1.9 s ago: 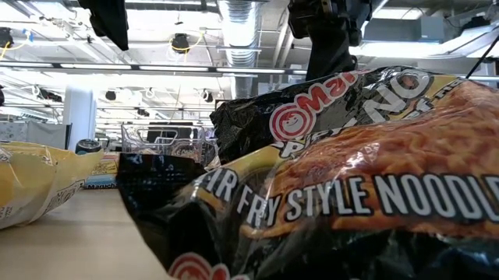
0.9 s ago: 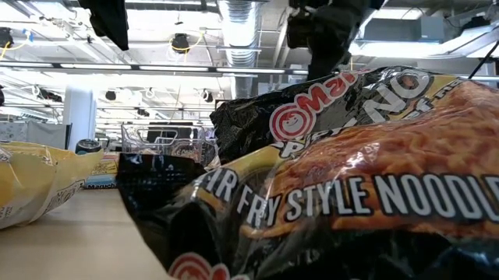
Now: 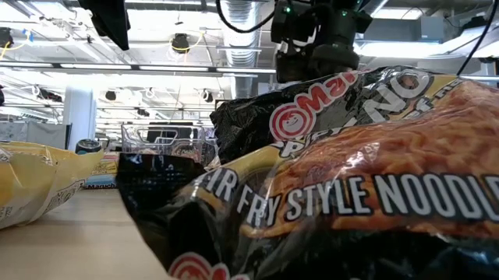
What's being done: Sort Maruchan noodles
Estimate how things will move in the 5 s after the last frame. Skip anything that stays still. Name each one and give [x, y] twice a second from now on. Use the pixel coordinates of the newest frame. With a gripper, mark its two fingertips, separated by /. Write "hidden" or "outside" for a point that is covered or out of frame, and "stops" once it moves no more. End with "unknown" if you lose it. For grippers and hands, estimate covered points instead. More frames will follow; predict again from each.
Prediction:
robot's left gripper: [127, 48]/[126, 44] [128, 47]/[127, 44] [128, 48]/[127, 44] [128, 48]/[127, 44] [128, 48]/[127, 44] [127, 47]/[126, 44] [127, 47]/[126, 44] [128, 48]/[127, 44] [129, 50]/[129, 47] [132, 55]/[133, 52] [133, 56]/[134, 53]
robot's right gripper: [312, 135]/[309, 141] [308, 147]/[303, 151] [310, 167]/[309, 168] [309, 158]/[309, 158] [309, 120]/[309, 120] [308, 97]/[308, 97] [314, 84]/[314, 84] [328, 76]/[328, 76] [339, 98]/[339, 98] [341, 118]/[341, 118] [337, 131]/[337, 131]

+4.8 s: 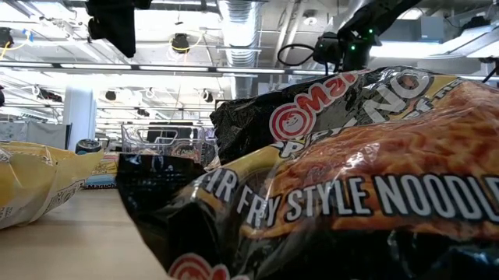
robot's left gripper: [133, 56]/[134, 53] [133, 56]/[134, 53] [133, 56]/[134, 53] [132, 56]/[134, 53] [132, 56]/[134, 53] [132, 56]/[134, 53] [132, 56]/[134, 53] [131, 55]/[132, 52] [131, 57]/[134, 50] [117, 43]/[121, 32] [86, 51]/[85, 35]
robot's right gripper: [338, 127]/[338, 127] [338, 140]/[338, 140] [337, 145]/[337, 145] [338, 156]/[338, 155] [342, 156]/[340, 154] [339, 148]/[337, 143] [331, 127]/[332, 123] [326, 118]/[327, 115] [328, 118]/[329, 116] [310, 89]/[313, 88] [314, 64]/[317, 67]

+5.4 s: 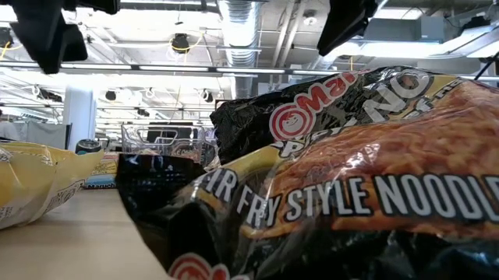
yellow Maruchan ramen packet: [20, 184] [20, 184] [19, 184] [19, 185] [20, 186] [30, 183] [45, 166] [58, 161] [53, 179] [51, 184] [51, 184]
robot's left gripper: [53, 69]/[42, 49] [20, 96]/outside [5, 116]/outside outside outside [7, 135]/[7, 135] [58, 99]/[58, 99] [88, 97]/[88, 97] [106, 111]/[102, 100] [127, 113]/[123, 86] [111, 141]/[102, 116]
robot's right gripper: [318, 49]/[320, 55] [325, 43]/[326, 50] [330, 37]/[330, 46] [335, 38]/[334, 46] [336, 37]/[335, 45] [335, 37]/[335, 45] [337, 33]/[338, 43] stops

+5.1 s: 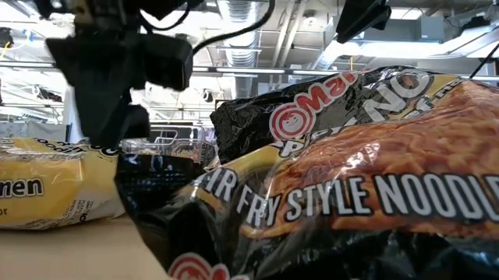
yellow Maruchan ramen packet: [51, 184] [43, 191] [62, 173] [67, 169] [72, 165] [76, 162] [75, 162] [74, 162] [76, 166] [55, 179] [53, 180]
robot's left gripper: [103, 158]/[92, 135] [79, 192]/[64, 172] [70, 176]/[70, 175] [83, 127]/[83, 127] [117, 118]/[117, 118] [120, 114]/[120, 114] [118, 113]/[118, 113] [117, 112]/[117, 112] [115, 117]/[112, 107] [133, 137]/[124, 118] [113, 179]/[100, 159]
robot's right gripper: [338, 33]/[339, 43] [339, 34]/[340, 44] [337, 35]/[338, 44] [331, 42]/[333, 50] [319, 59]/[324, 65] [322, 24]/[323, 40] outside [249, 1]/[246, 31] [258, 5]/[254, 36] [261, 8]/[258, 39] [271, 19]/[267, 48]

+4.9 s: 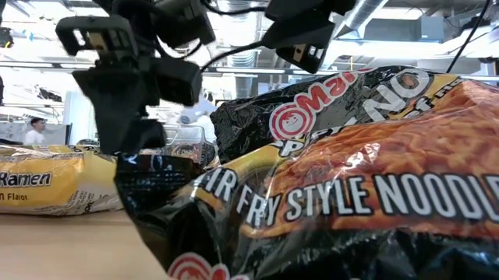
yellow Maruchan ramen packet: [55, 179] [47, 183] [56, 174] [55, 159] [90, 136] [144, 129] [180, 125] stops
robot's left gripper: [119, 172]/[106, 152] [87, 196]/[73, 177] [70, 182]/[70, 182] [84, 134]/[84, 134] [130, 99]/[130, 99] [170, 86]/[170, 86] [188, 88]/[188, 88] [190, 88]/[190, 88] stops
robot's right gripper: [268, 16]/[264, 45] [273, 30]/[269, 57] [259, 47]/[261, 70] [255, 37]/[257, 59] outside/[251, 13] [253, 30]/[256, 44] [249, 29]/[250, 49] [235, 48]/[235, 65] [231, 42]/[231, 60] [217, 66]/[219, 82] [213, 84]/[217, 101]

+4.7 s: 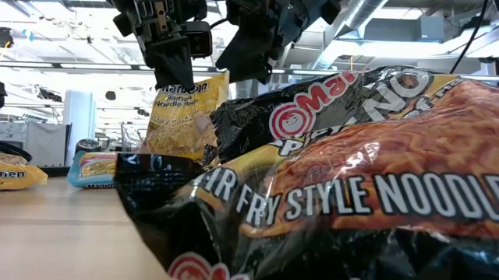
yellow Maruchan ramen packet: [184, 127] [183, 127] [180, 126] [178, 126] [184, 132] [214, 120] [244, 108] hidden hidden hidden hidden
robot's left gripper: [191, 87]/[191, 87] [195, 84]/[195, 84] [198, 85]/[198, 85] [202, 88]/[202, 82] [211, 83]/[212, 68] [212, 66]/[215, 55] [208, 59]/[211, 49] stops
robot's right gripper: [217, 64]/[219, 81] [214, 96]/[219, 111] [211, 99]/[211, 100] [211, 99]/[211, 100] [223, 104]/[223, 104] [241, 95]/[241, 96] [264, 70]/[264, 70] [285, 95]/[285, 95] [282, 122]/[282, 122] [279, 135]/[279, 135] [279, 140]/[279, 140]

